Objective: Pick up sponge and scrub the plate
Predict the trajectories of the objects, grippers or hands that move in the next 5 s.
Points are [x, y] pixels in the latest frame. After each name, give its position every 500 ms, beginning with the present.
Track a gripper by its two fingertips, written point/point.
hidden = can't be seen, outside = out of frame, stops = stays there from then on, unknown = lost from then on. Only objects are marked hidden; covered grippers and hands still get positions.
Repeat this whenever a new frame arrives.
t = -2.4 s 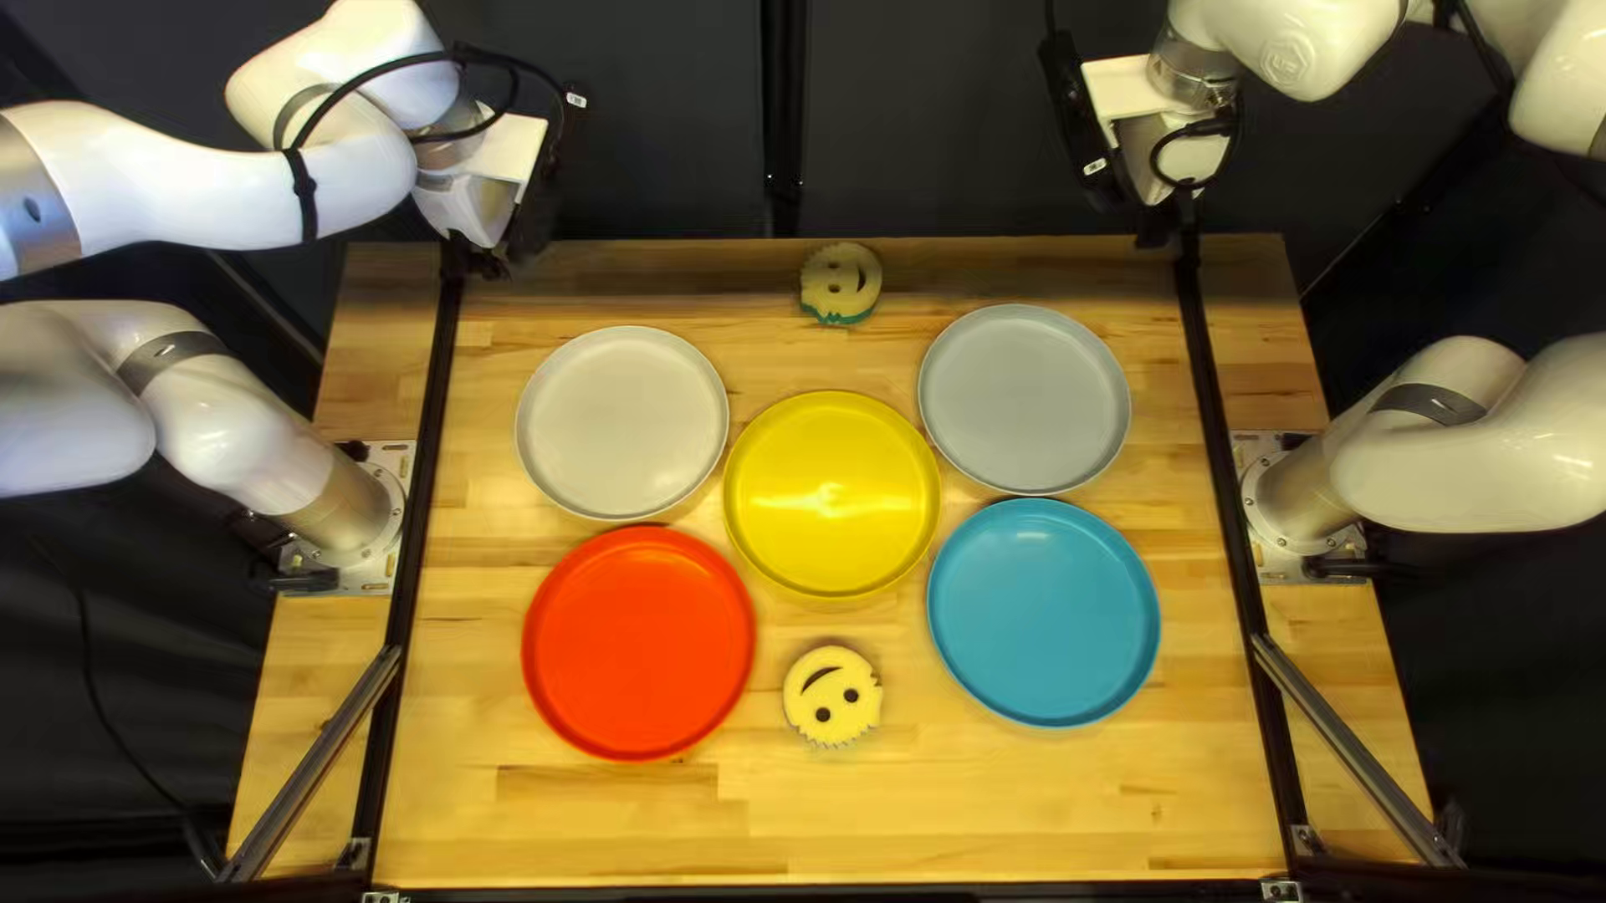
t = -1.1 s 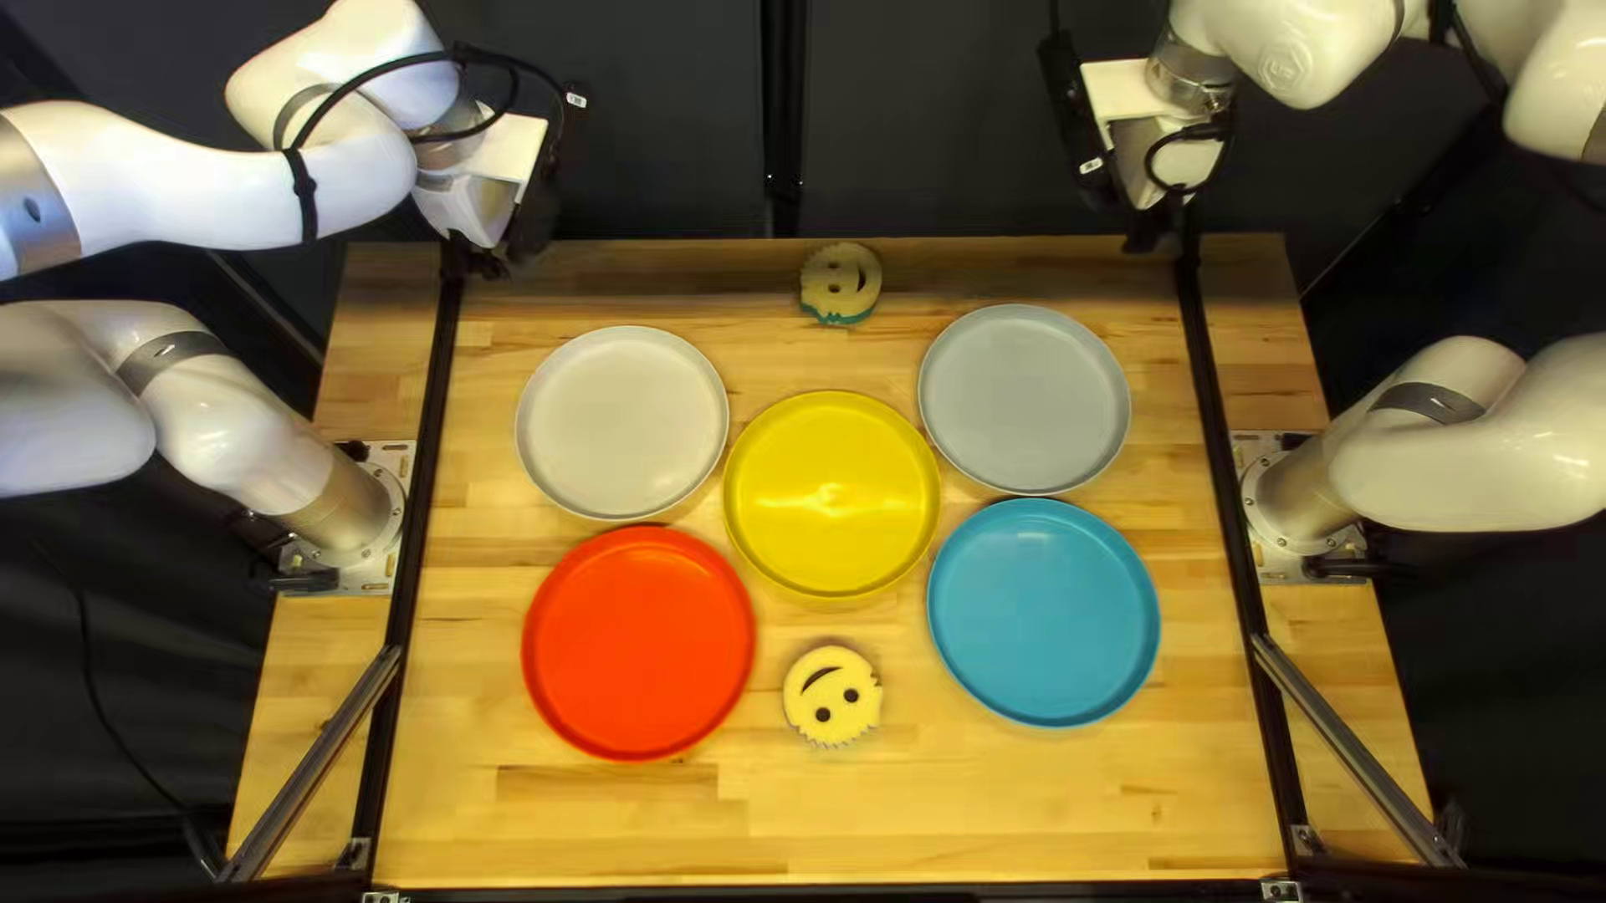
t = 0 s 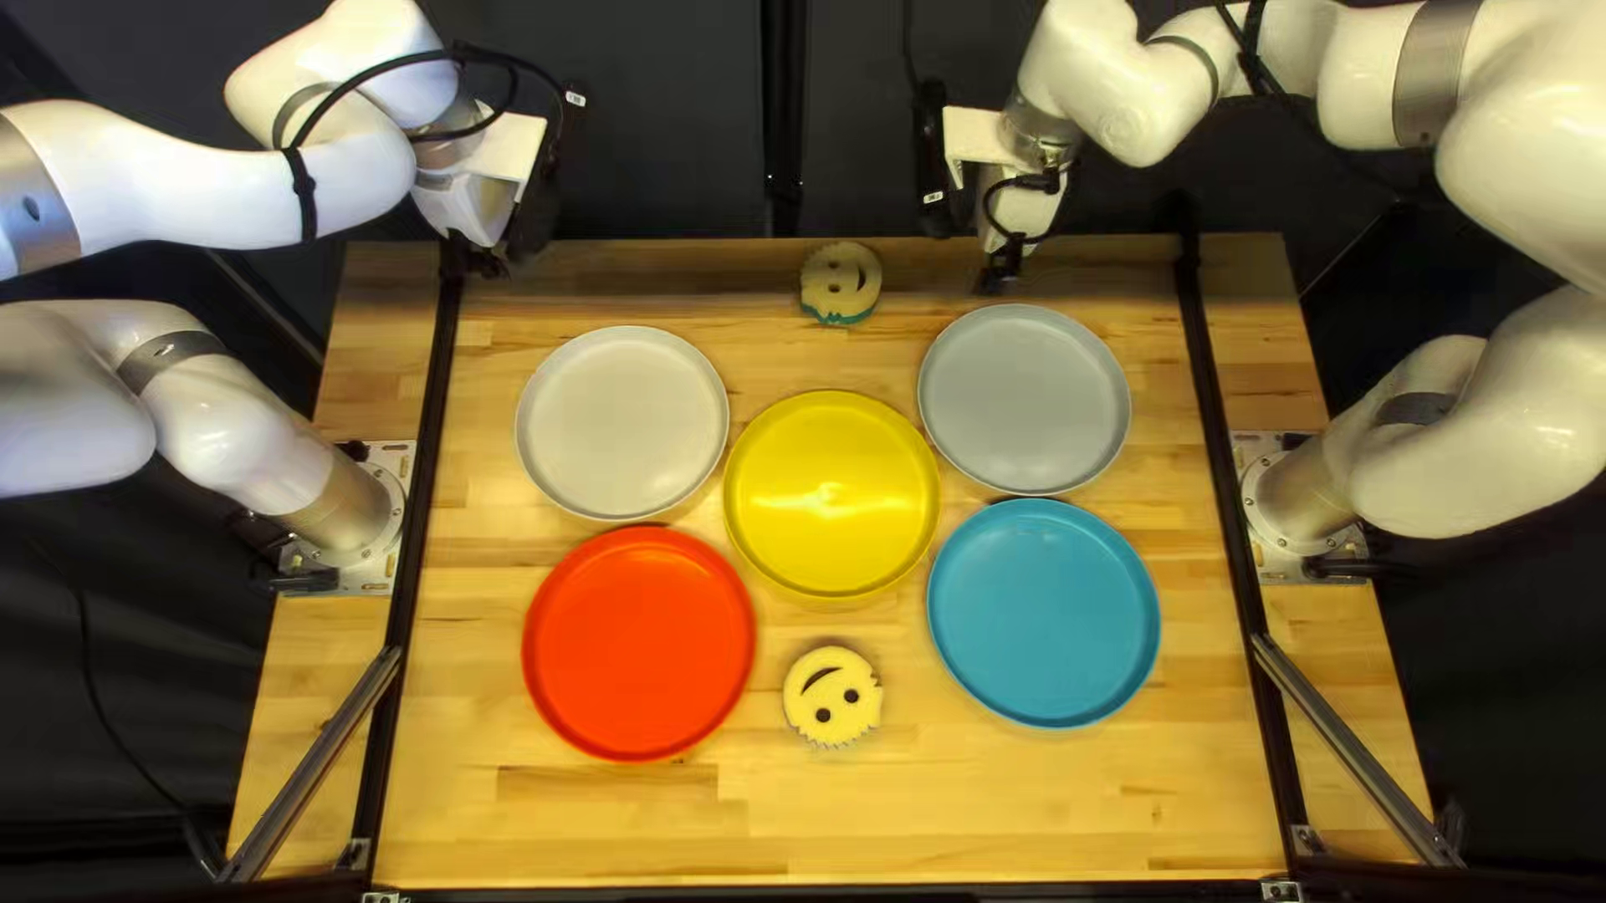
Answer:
yellow and green smiley sponge: [841, 283] [841, 283] [841, 283] [841, 283] [841, 283] [841, 283] [842, 282] [859, 282] [898, 314] [938, 345] [973, 377]
robot's right gripper: [992, 289]/[987, 225] [933, 289]/[929, 227] [895, 280]/[889, 220] [882, 281]/[876, 222] [858, 279]/[850, 222] [854, 269]/[846, 214] [849, 243]/[849, 243] [870, 249]/[870, 249] [932, 293]/[932, 293] [949, 310]/[949, 310] [986, 340]/[986, 340]

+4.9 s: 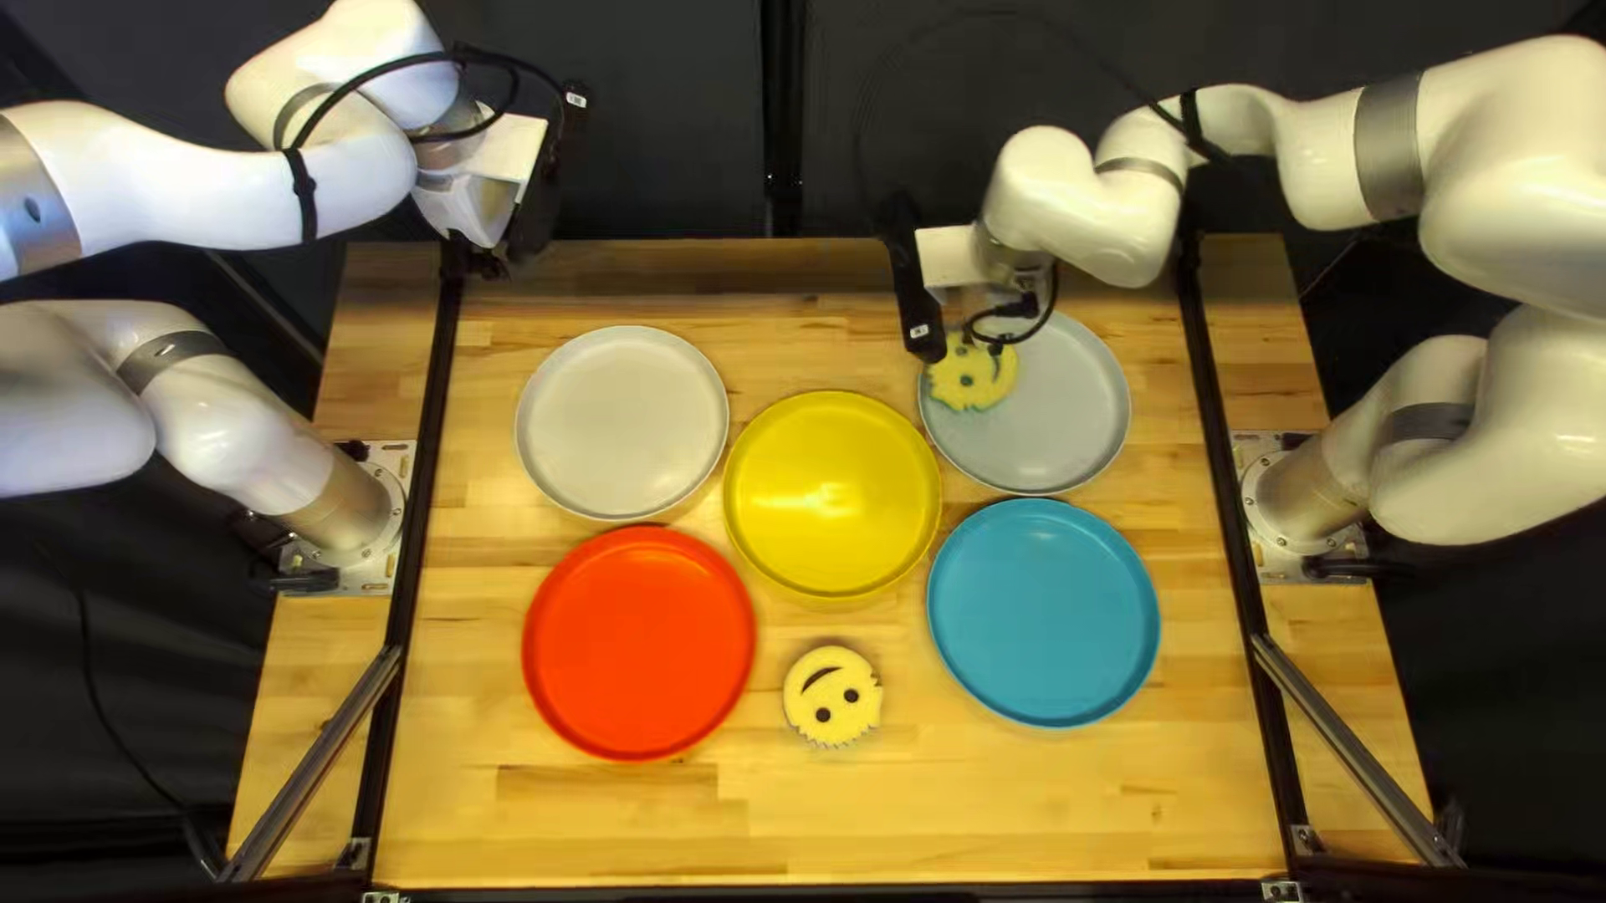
yellow and green smiley sponge: [971, 371] [983, 405] [984, 364] [996, 383] [1015, 409] [1009, 351] [1025, 392] [1036, 410] [1036, 377] [1036, 364] [1063, 389]
robot's right gripper: [980, 333]/[980, 333] [991, 369]/[991, 369] [994, 326]/[994, 326] [1005, 347]/[1005, 347] [1022, 380]/[1022, 380] [1019, 316]/[1019, 316] [1035, 353]/[1035, 353] [1054, 374]/[1054, 374] [1046, 327]/[1046, 327] [1046, 327]/[1046, 327] [1071, 349]/[1071, 349]

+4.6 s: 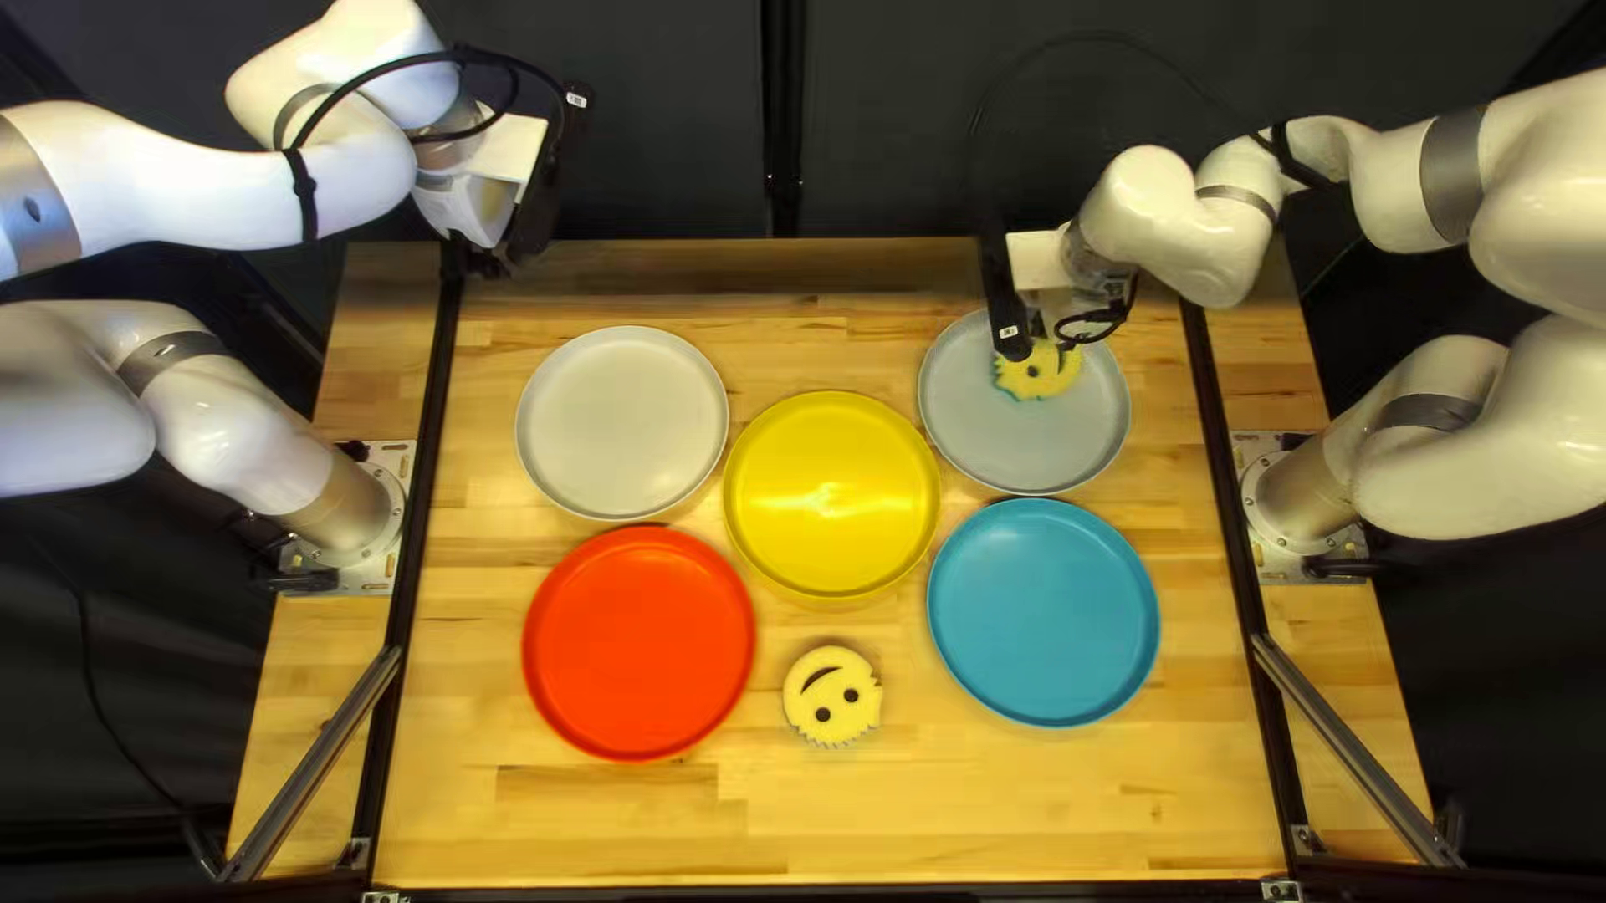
yellow and green smiley sponge: [1036, 364] [1070, 395] [1073, 398] [1058, 366] [1070, 385] [1066, 393] [1053, 368] [1063, 386] [1069, 401] [1051, 372] [1047, 380]
robot's right gripper: [1047, 327]/[1047, 327] [1078, 357]/[1078, 357] [1081, 364]/[1081, 364] [1061, 327]/[1061, 327] [1079, 352]/[1079, 352] [1072, 364]/[1072, 364] [1052, 320]/[1052, 320] [1067, 355]/[1067, 355] [1078, 372]/[1078, 372] [1046, 321]/[1046, 321] [1050, 342]/[1050, 342]

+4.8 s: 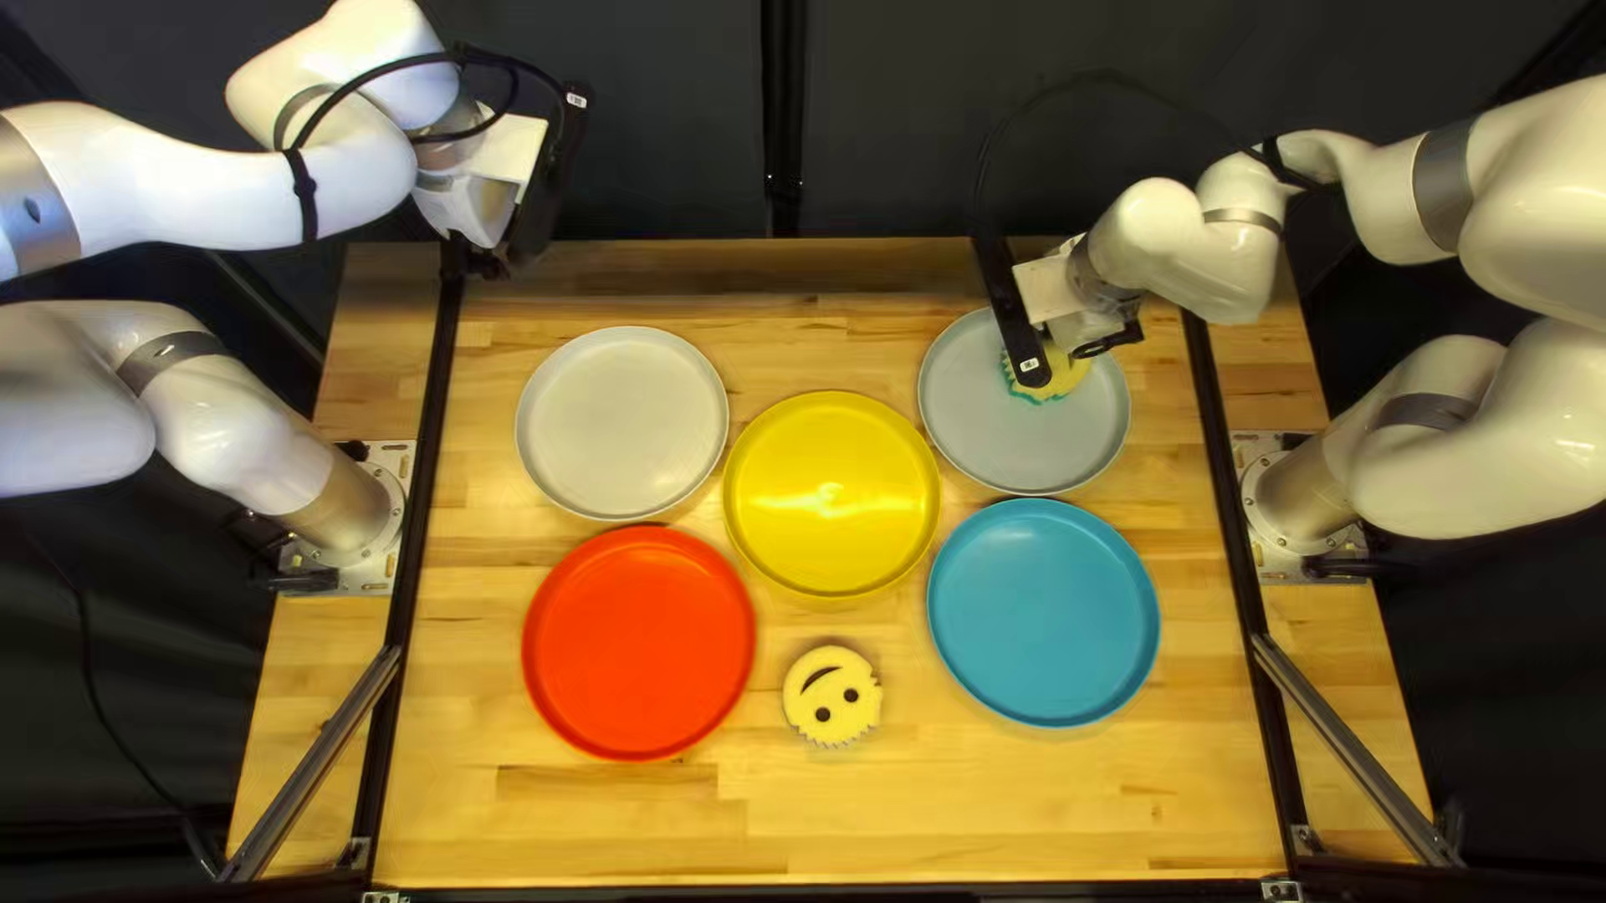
yellow and green smiley sponge: [1046, 364] [1048, 413] [1035, 381] [1025, 367] [1025, 405] [1007, 389] [992, 384] [999, 404] [1003, 410] [1005, 411] [1022, 408]
robot's right gripper: [1049, 329]/[1049, 329] [1049, 382]/[1049, 382] [1034, 345]/[1034, 345] [1024, 330]/[1024, 330] [1028, 387]/[1028, 387] [1005, 357]/[1005, 357] [992, 338]/[992, 338] [997, 373]/[997, 373] [1052, 375]/[1052, 375] [1038, 381]/[1038, 381] [1008, 372]/[1008, 372]

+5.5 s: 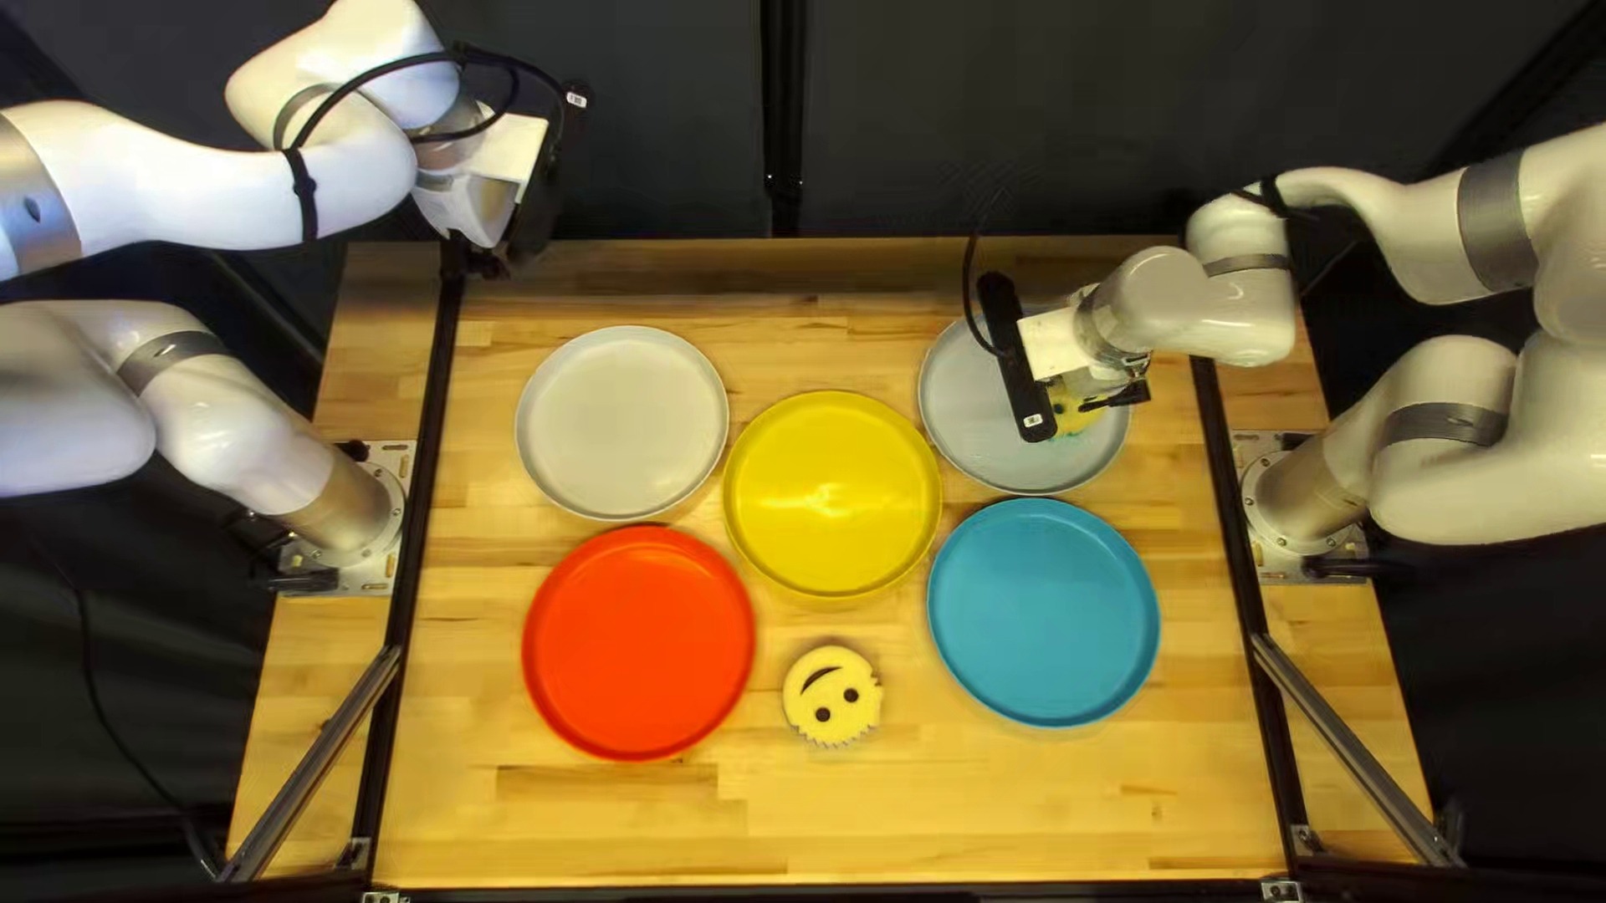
yellow and green smiley sponge: [1061, 399] [1030, 394] [1006, 381] [1008, 380] [1010, 379] [1020, 372] [1041, 367] [1028, 372] [1003, 373] [1049, 362] [1024, 373]
robot's right gripper: [1064, 364]/[1064, 364] [1029, 359]/[1029, 359] [1008, 345]/[1008, 345] [1059, 345]/[1059, 345] [1047, 348]/[1047, 348] [1007, 336]/[1007, 336] [1053, 331]/[1053, 331] [1025, 333]/[1025, 333] [1000, 335]/[1000, 335] [1059, 326]/[1059, 326] [1033, 337]/[1033, 337]

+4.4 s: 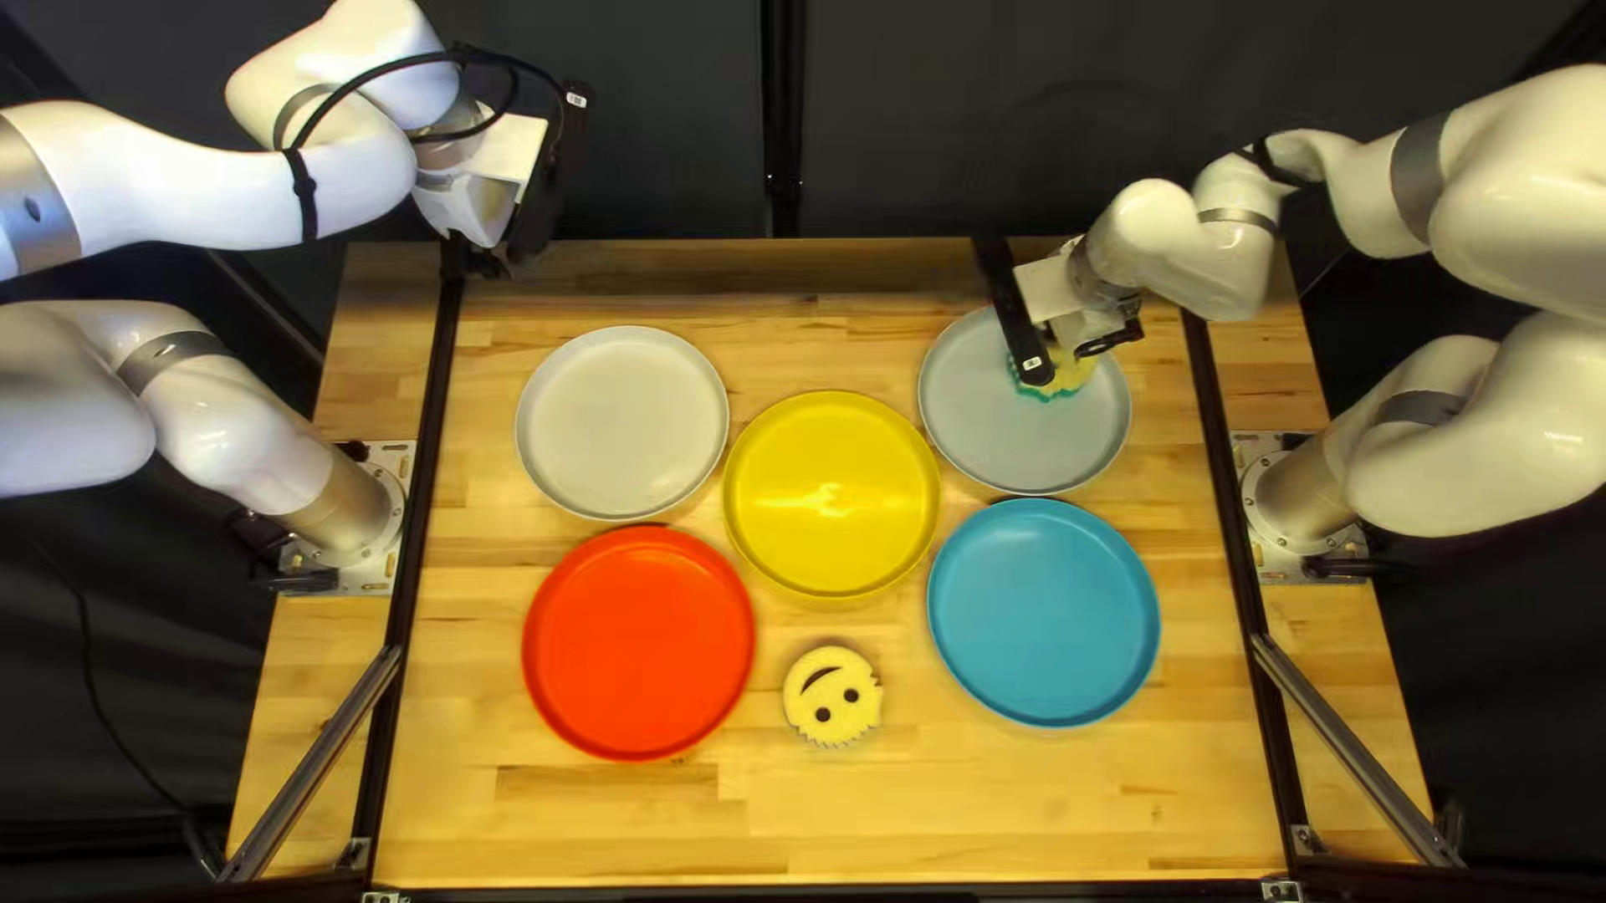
yellow and green smiley sponge: [1051, 361] [1027, 372] [1015, 391] [1014, 418] [1017, 437] [1025, 490] [1029, 536] [1033, 571] [1024, 599] [1009, 610] [1015, 627]
robot's right gripper: [1055, 327]/[1055, 327] [1037, 336]/[1037, 336] [1004, 349]/[1004, 349] [1014, 381]/[1014, 381] [1018, 403]/[1018, 403] [1022, 446]/[1022, 446] [1025, 504]/[1025, 504] [1023, 520]/[1023, 520] [1008, 570]/[1008, 570] [996, 539]/[996, 539] [1000, 557]/[1000, 557]

